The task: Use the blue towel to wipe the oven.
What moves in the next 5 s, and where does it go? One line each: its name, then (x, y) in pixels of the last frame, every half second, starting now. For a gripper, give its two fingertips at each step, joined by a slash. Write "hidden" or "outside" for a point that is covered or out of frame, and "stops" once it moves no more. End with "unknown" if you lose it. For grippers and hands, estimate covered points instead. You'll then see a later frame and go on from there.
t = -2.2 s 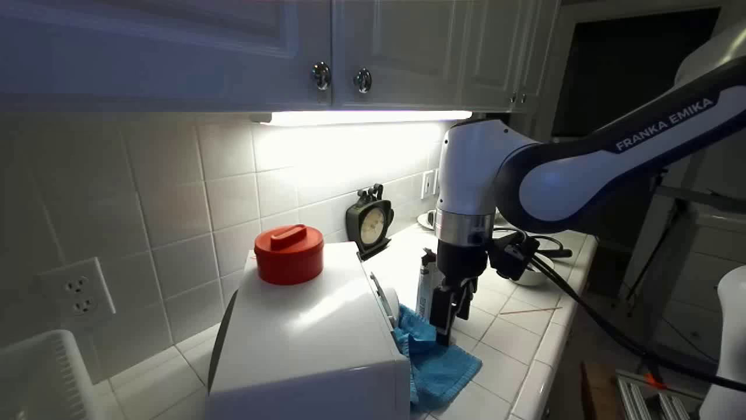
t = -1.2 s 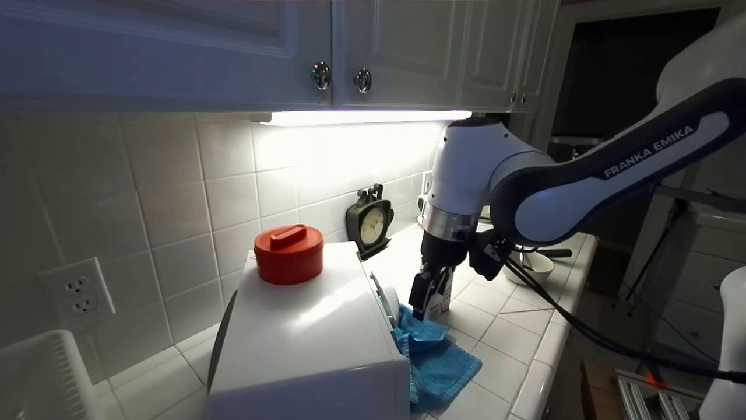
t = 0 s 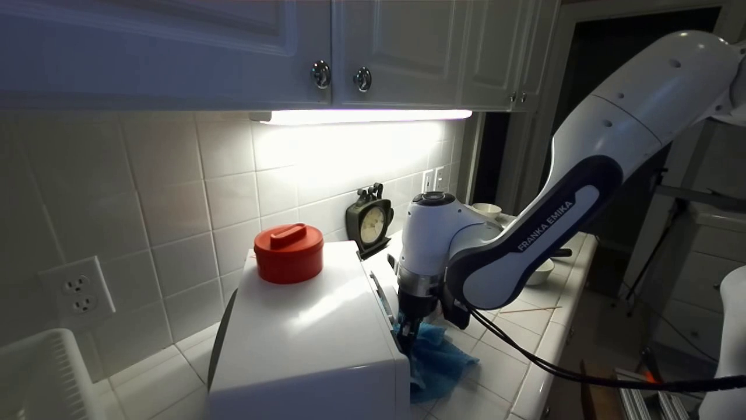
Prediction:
blue towel: (429, 360) (426, 355) (423, 344) (412, 331) (405, 345) (413, 363) (417, 367) (415, 371) (412, 376) (401, 335) (392, 305)
white toaster oven: (312, 345) (312, 345) (312, 345) (309, 346) (302, 347) (300, 348) stops
gripper: (412, 338)/(404, 360) (409, 347)/(407, 353) (407, 333)/(407, 333) (389, 315)/(389, 315) (378, 332)/(378, 332) (391, 353)/(391, 353) (395, 361)/(395, 361) (388, 355)/(388, 355) (386, 372)/(386, 372) (381, 319)/(381, 319) (373, 293)/(373, 293)

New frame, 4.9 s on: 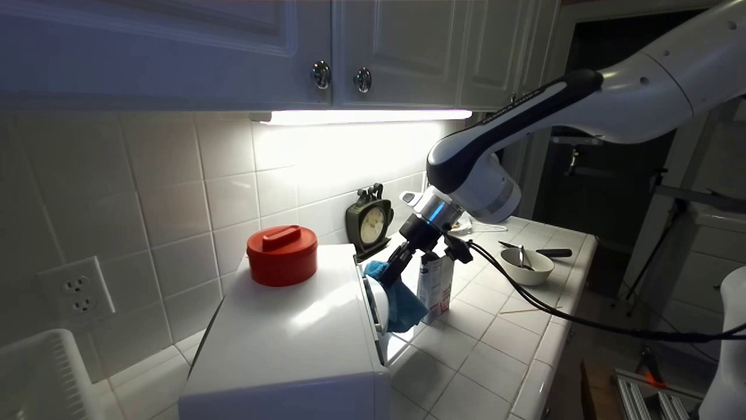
blue towel: (393, 300) (388, 318) (388, 339) (393, 364) (396, 382) (394, 382) (386, 355) (382, 341) (383, 359) (385, 383) (389, 402)
white toaster oven: (295, 349) (295, 349) (290, 350) (286, 351) (284, 351) (282, 351) (282, 351) (282, 351) (279, 352) (272, 353) (268, 354)
red lidded container: (282, 255) (282, 255) (279, 258) (276, 258) (275, 258) (275, 258) (275, 258) (275, 258) (273, 259) (268, 260) (266, 261)
white and pink carton: (435, 288) (422, 291) (417, 296) stops
gripper: (377, 292)/(377, 292) (367, 313)/(367, 313) (367, 334)/(367, 334) (369, 355)/(369, 355) (372, 373)/(372, 373) (371, 375)/(371, 375) (365, 345)/(365, 345) (361, 332)/(361, 332) (360, 349)/(360, 349) (359, 373)/(359, 373) (364, 410)/(364, 410)

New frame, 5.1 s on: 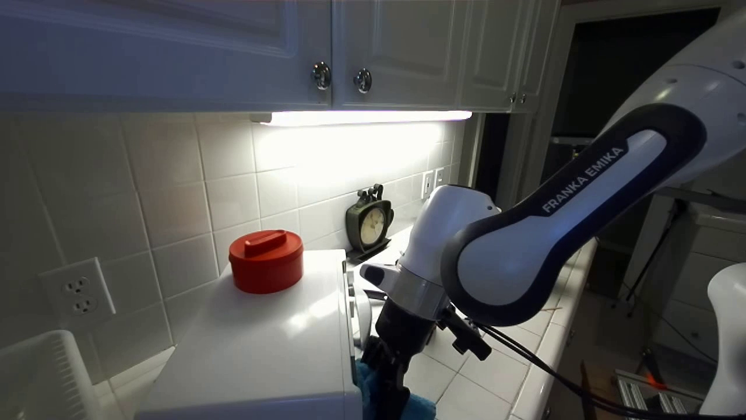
blue towel: (389, 404) (390, 397) (384, 349) (379, 323) (378, 339) (381, 368) (396, 381) (428, 372) (471, 363) (467, 362) (457, 366)
gripper: (365, 415)/(365, 415) (364, 407)/(364, 407) (363, 331)/(363, 331) (361, 302)/(361, 302) (357, 327)/(357, 327) (355, 357)/(355, 357) (360, 389)/(360, 389) (419, 360)/(419, 360) (451, 353)/(451, 353) (446, 353)/(446, 353) (438, 342)/(436, 354)

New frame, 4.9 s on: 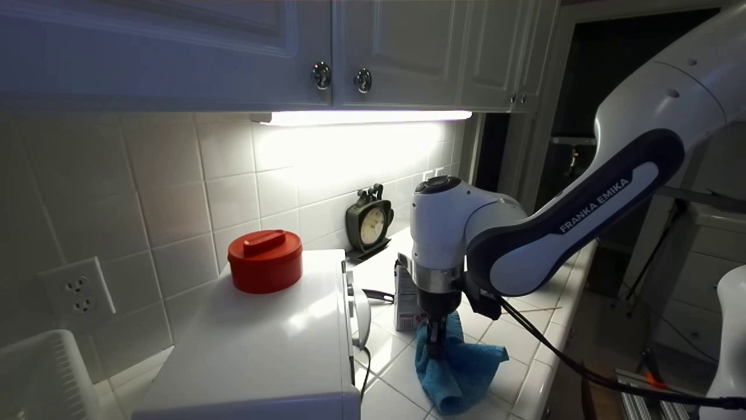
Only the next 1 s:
gripper: (438, 345)/(437, 355) (442, 315)/(437, 344) (478, 281)/(473, 317)

